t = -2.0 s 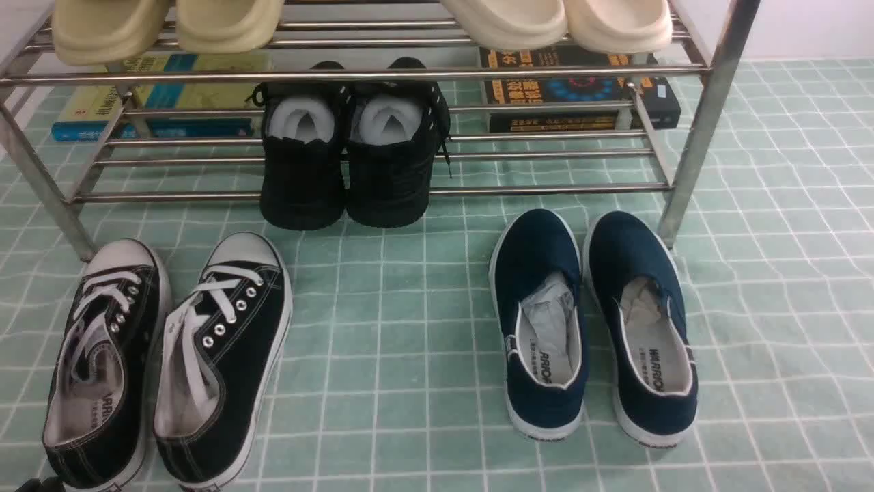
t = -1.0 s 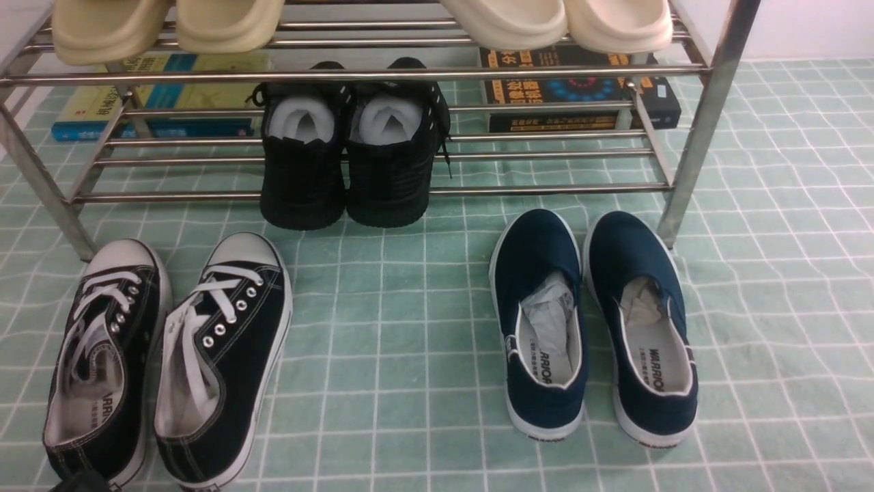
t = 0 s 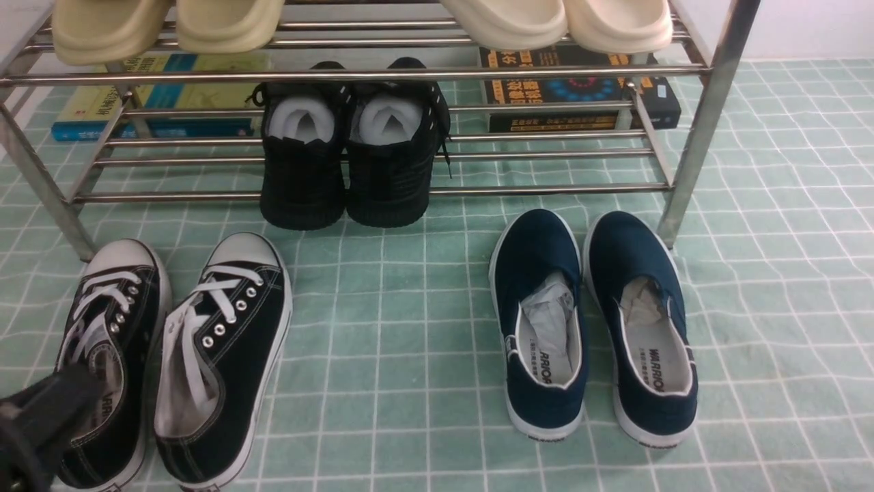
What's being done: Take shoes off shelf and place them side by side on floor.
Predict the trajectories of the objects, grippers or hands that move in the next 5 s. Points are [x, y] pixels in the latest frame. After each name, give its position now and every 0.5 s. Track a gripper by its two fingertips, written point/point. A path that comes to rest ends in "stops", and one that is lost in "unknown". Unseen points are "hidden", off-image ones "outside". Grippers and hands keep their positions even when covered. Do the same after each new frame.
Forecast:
black knit sneaker: [303, 149] [303, 149] [303, 149] [303, 149] [303, 149] [302, 153] [296, 165] [243, 208] [244, 267] [297, 291] [321, 311]
robot's left gripper: [75, 383]/[75, 383] [126, 363]/[131, 360] [154, 187]/[200, 164] [240, 161]/[277, 131] [263, 153]/[302, 130] [248, 174]/[285, 154] [261, 177]/[264, 176] [170, 186]/[173, 185] [192, 285]/[196, 283] [257, 287]/[261, 285] [280, 304]/[284, 303]

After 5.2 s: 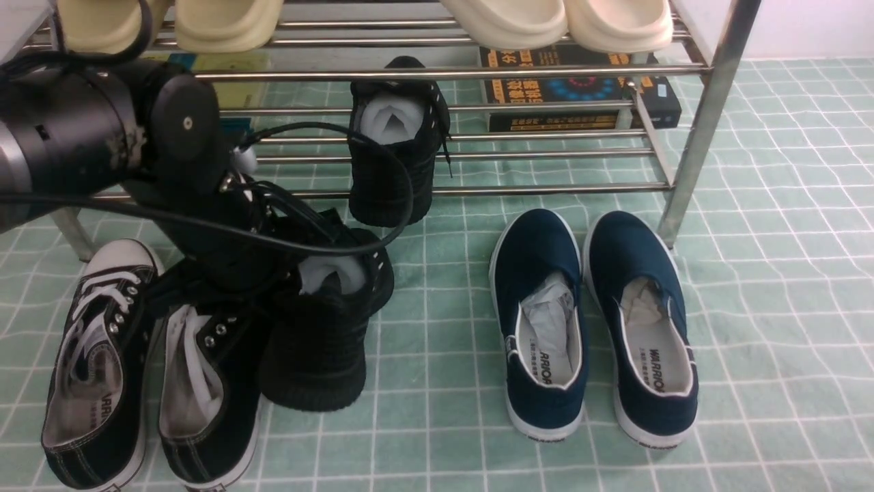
black knit sneaker: [324, 318] [330, 347] stops
black knit sneaker: [396, 144] [396, 144] [396, 144] [396, 144] [396, 144] [396, 144] [396, 144] [396, 144] [396, 144] [397, 143] [424, 157]
robot's left gripper: [280, 311]/[291, 306] [231, 299]/[277, 287] [115, 237]/[115, 237] [102, 297]/[102, 297] [90, 353]/[91, 353] outside [19, 383]/[22, 382] [20, 374]/[24, 373] [19, 376]/[25, 374] stops
robot's right gripper: outside outside outside outside outside outside [660, 376]/[662, 376] [477, 229]/[512, 227] [383, 131]/[436, 141] [406, 131]/[451, 150] [440, 146]/[445, 148]

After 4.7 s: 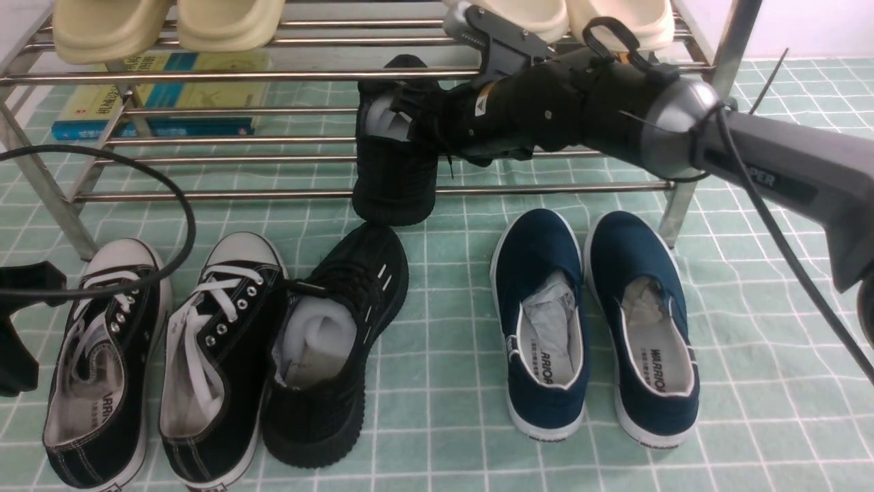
black knit sneaker: [397, 142] [442, 167] [445, 209] [448, 251] [445, 275] [438, 287] [430, 302] [440, 325] stops
robot's left gripper: [17, 381]/[26, 378] [15, 382]/[26, 378] [9, 384]/[21, 380] [5, 385]/[16, 382] stops
robot's right gripper: [414, 134]/[444, 146] [466, 129]/[471, 130] [519, 150]/[524, 151] [474, 217]/[479, 218] [507, 225]/[512, 226] [463, 215]/[468, 217] [444, 286]/[450, 288] [451, 321]/[473, 326] [483, 221]/[532, 213] [677, 56]/[677, 56] [856, 327]/[856, 327]

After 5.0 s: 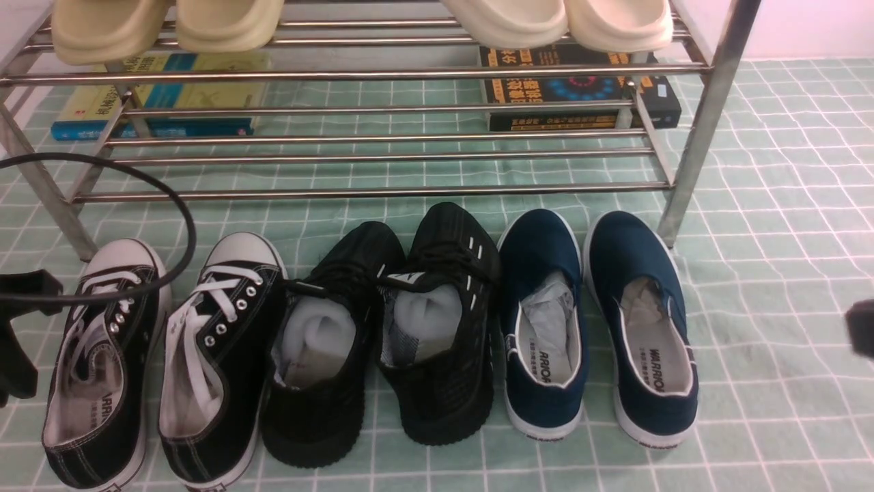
robot's left gripper: [3, 391]/[26, 384] [1, 395]/[24, 388] outside/[7, 393] outside/[7, 393] outside/[9, 383] outside/[12, 381] [18, 367]/[18, 367] outside outside [4, 479]/[8, 479] outside
robot's right gripper: [856, 327]/[856, 327] [793, 317]/[794, 316] [793, 317]/[795, 315] [822, 330]/[825, 327] outside outside outside stops

